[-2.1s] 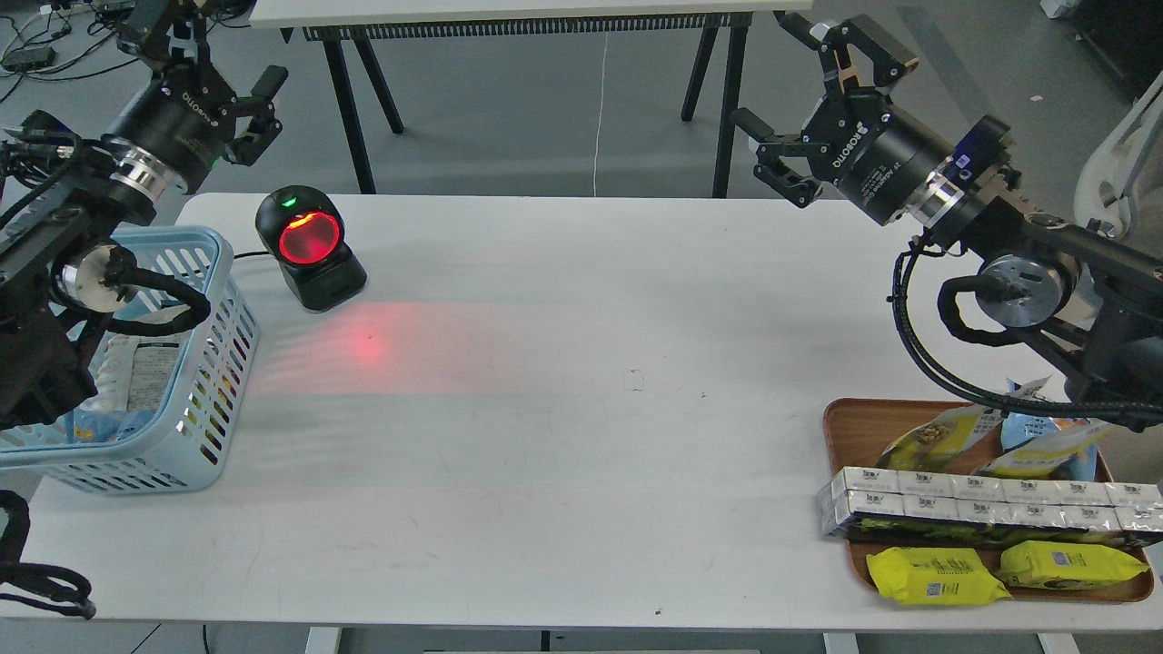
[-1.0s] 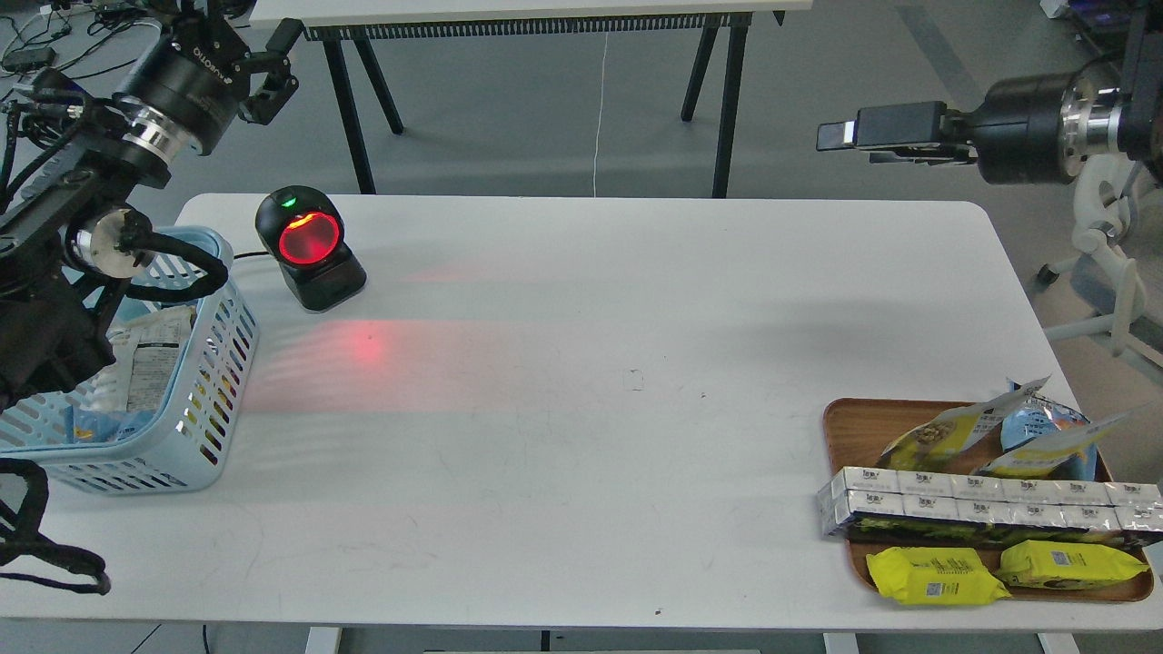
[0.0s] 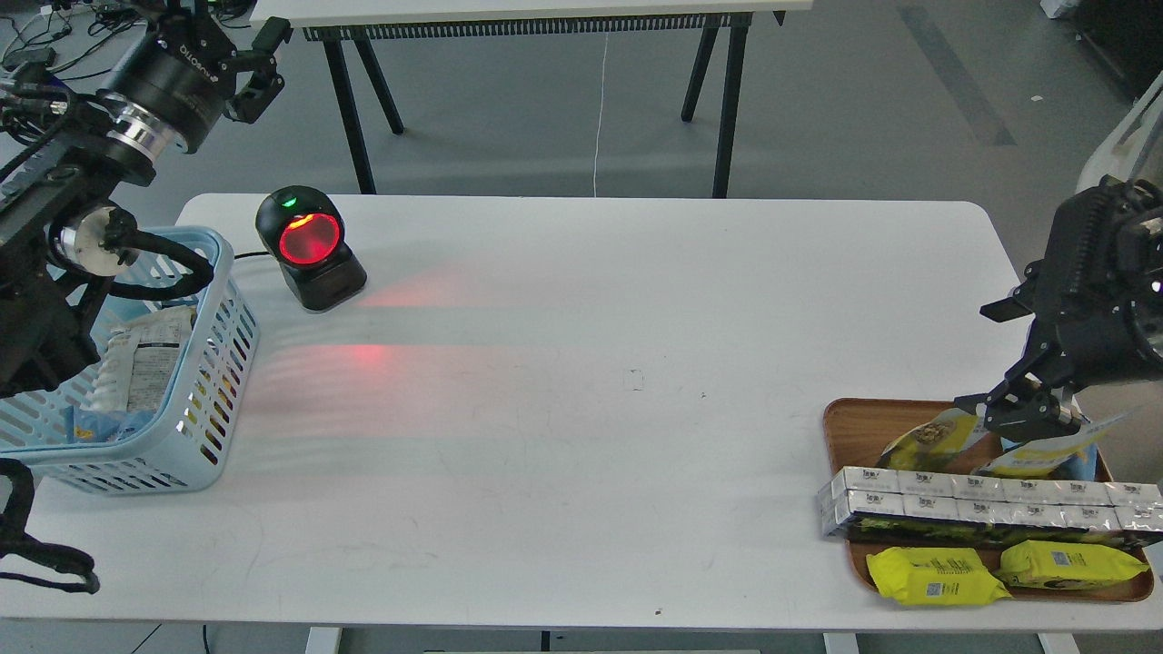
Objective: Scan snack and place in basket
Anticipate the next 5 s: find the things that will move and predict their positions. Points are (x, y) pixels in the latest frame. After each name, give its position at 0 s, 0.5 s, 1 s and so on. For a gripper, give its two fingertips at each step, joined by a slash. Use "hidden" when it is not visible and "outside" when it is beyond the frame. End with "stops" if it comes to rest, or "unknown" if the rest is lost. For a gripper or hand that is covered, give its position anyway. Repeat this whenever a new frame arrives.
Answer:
yellow and white snack pouch: (947, 434) (947, 434) (946, 433) (938, 427) (853, 362) (720, 313) (545, 355) (538, 364) stops
robot's left gripper: outside/(285, 30) outside/(289, 38) outside/(286, 39) outside/(284, 40) outside/(286, 40) outside/(278, 33) outside/(272, 13) outside/(269, 13) outside/(278, 5) outside (595, 49)/(541, 47)
robot's right gripper: (964, 405)/(986, 321) (962, 444)/(979, 362) (959, 425)/(973, 370) (940, 392)/(940, 392) (920, 354)/(920, 354) (736, 267)/(736, 267) (517, 328)/(517, 328) (528, 352)/(530, 319) (520, 339)/(542, 265) (617, 4)/(657, 53) outside/(839, 48)

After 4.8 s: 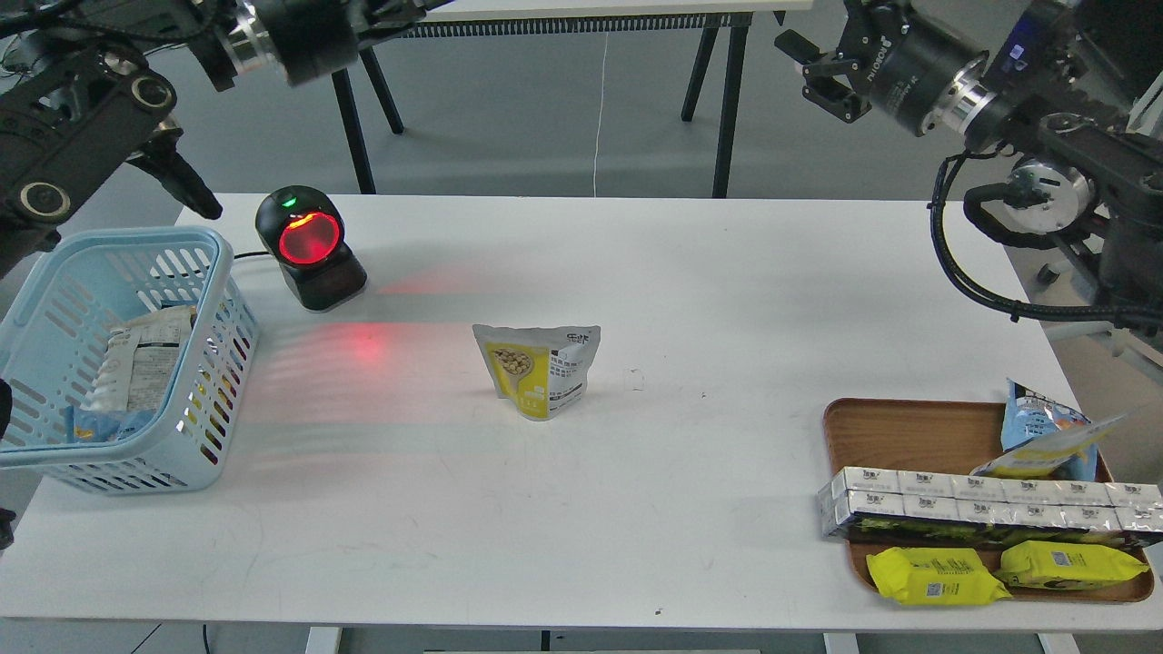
yellow and white snack pouch: (538, 367) (538, 367) (538, 367) (539, 375) (510, 342) (464, 294) (351, 236) (171, 162) (112, 249) (102, 331) (106, 349)
robot's left gripper: outside (638, 273)/(600, 212) (585, 345)/(558, 281) (535, 345)/(531, 337) (536, 345)/(536, 345) (459, 264)/(459, 264) (346, 215)/(346, 214) (139, 108)/(138, 107) (58, 241)/(57, 240) (76, 300)/(63, 292) (173, 222)/(115, 202)
robot's right gripper: outside/(793, 29) (949, 10)/(887, 90) (992, 19)/(925, 100) (1002, 39)/(934, 118) (1016, 46)/(946, 126) (1024, 45)/(951, 124) (1025, 44)/(952, 123) (1025, 42)/(951, 122) (1032, 35)/(956, 114) (1033, 36)/(956, 116) (1019, 32)/(945, 113)

